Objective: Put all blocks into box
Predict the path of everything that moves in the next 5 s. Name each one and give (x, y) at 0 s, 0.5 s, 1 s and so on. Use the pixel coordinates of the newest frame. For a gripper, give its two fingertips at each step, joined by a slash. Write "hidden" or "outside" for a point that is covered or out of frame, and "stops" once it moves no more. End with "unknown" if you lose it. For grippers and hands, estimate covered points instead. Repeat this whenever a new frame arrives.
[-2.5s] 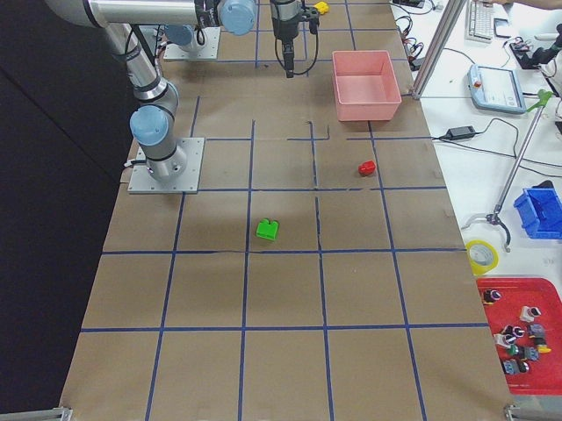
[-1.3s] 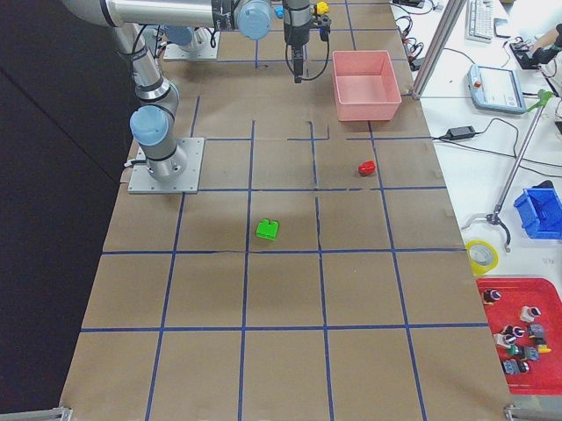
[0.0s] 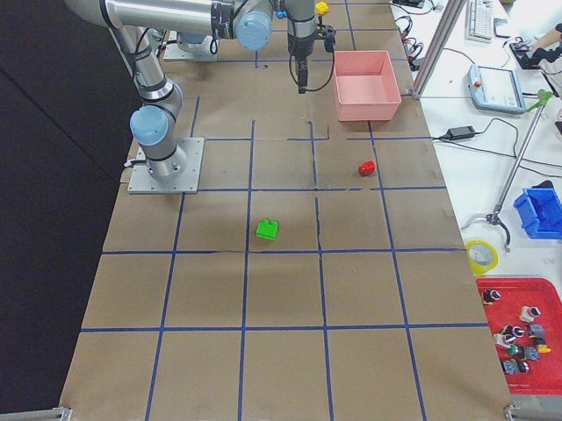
blue block: (284, 11) (284, 11) (284, 11) (284, 11) (284, 11) (284, 11) (284, 11) (283, 11) (284, 9) (288, 0) hidden
robot's left gripper: outside outside outside outside outside/(290, 5) (281, 6)/(291, 13) (283, 8)/(292, 14) (283, 11)/(292, 16) (284, 14)/(290, 18) (289, 4)/(295, 7) outside
robot's right gripper: (300, 76)/(302, 93) (301, 105)/(304, 124) (292, 136)/(294, 156) (292, 164)/(293, 184) (285, 178)/(283, 201) (284, 197)/(280, 220) (282, 211)/(277, 234) (277, 218)/(272, 241) (271, 223)/(265, 245) stops

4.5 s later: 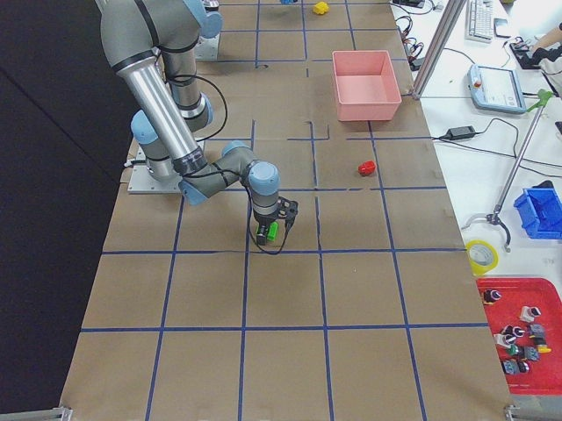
green block: (268, 231) (268, 231) (268, 231) (271, 224) (276, 214) (290, 189) (321, 135) (335, 105) (348, 77) (361, 49) (358, 68)
blue block: (288, 0) hidden hidden hidden hidden (354, 64) (359, 78) stops
robot's left gripper: (290, 2)/(296, 6) outside outside (341, 14)/(343, 20) (350, 51)/(353, 58) (358, 61)/(360, 68) (365, 46)/(368, 58) (357, 5)/(361, 16) outside outside outside
robot's right gripper: (268, 221)/(262, 243) (268, 222)/(263, 243) (268, 226)/(263, 240) (266, 221)/(262, 236) (271, 216)/(267, 231) (284, 190)/(283, 205) (318, 129)/(322, 143) (326, 78)/(329, 92) (349, 47)/(355, 60) (359, 43)/(365, 55) (356, 43)/(364, 56)

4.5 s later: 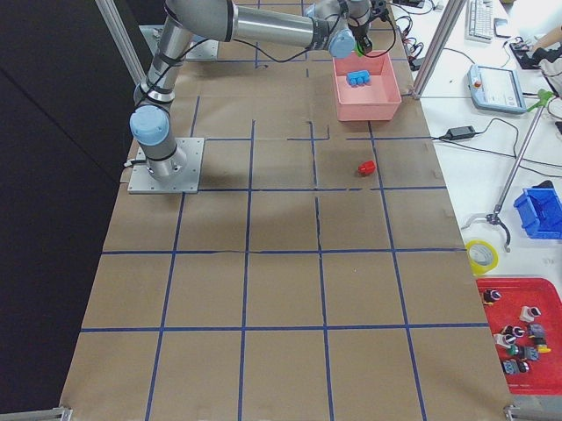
green block: (362, 47) (357, 69) (353, 91) (351, 99) (351, 99) (351, 99) (351, 99) (351, 99) (351, 99) hidden hidden
red block: (367, 168) (367, 168) (367, 168) (367, 168) (367, 168) (367, 168) (367, 168) (367, 168) (366, 168) (361, 160) (357, 151)
yellow block: hidden hidden hidden hidden hidden (321, 9) (321, 9) (321, 9) (322, 4) (333, 6) (345, 8)
robot's left gripper: outside outside outside/(329, 0) (311, 2)/(324, 7) (314, 4)/(327, 9) (316, 9)/(328, 13) (316, 11)/(328, 15) (317, 12)/(326, 15) (319, 9)/(327, 12) outside outside
robot's right gripper: (359, 43)/(365, 55) (356, 43)/(365, 56) (361, 46)/(372, 63) (349, 76)/(356, 95) (343, 128)/(346, 147) (344, 152)/(348, 170) (361, 145)/(370, 163) (367, 153)/(378, 170) (362, 159)/(373, 176) (364, 162)/(371, 174) (368, 162)/(372, 168)

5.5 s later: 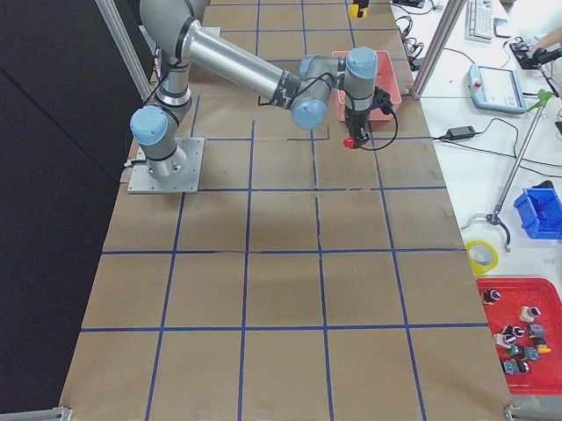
red block: (351, 142) (340, 123) (329, 105) (330, 97) (330, 91) (341, 80) (352, 70) (357, 73) (359, 83) (355, 83) (351, 82)
yellow block: (357, 11) hidden hidden hidden (363, 94) stops
robot's left gripper: (355, 13)/(359, 19) (362, 50)/(366, 57) (362, 62)/(366, 69) (365, 41)/(373, 52) (348, 10)/(355, 21) outside/(321, 6) outside outside stops
robot's right gripper: (353, 142)/(357, 149) (335, 119)/(338, 126) (333, 105)/(334, 112) (333, 100)/(335, 107) (334, 91)/(335, 98) (345, 78)/(346, 85) (355, 69)/(356, 75) (367, 59)/(370, 70) (370, 53)/(374, 70) (370, 53)/(375, 70) (359, 41)/(365, 57)

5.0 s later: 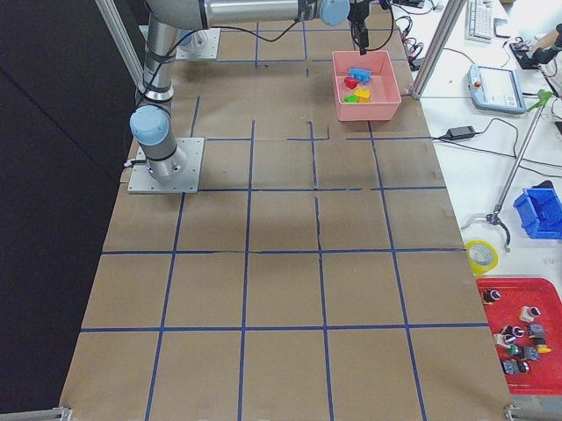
robot's right gripper: (357, 40)/(362, 56) (325, 21)/(330, 35) (301, 34)/(305, 48) (287, 41)/(288, 55) (278, 55)/(275, 69) (274, 60)/(270, 76) (288, 64)/(286, 81) (287, 55)/(285, 72) stops

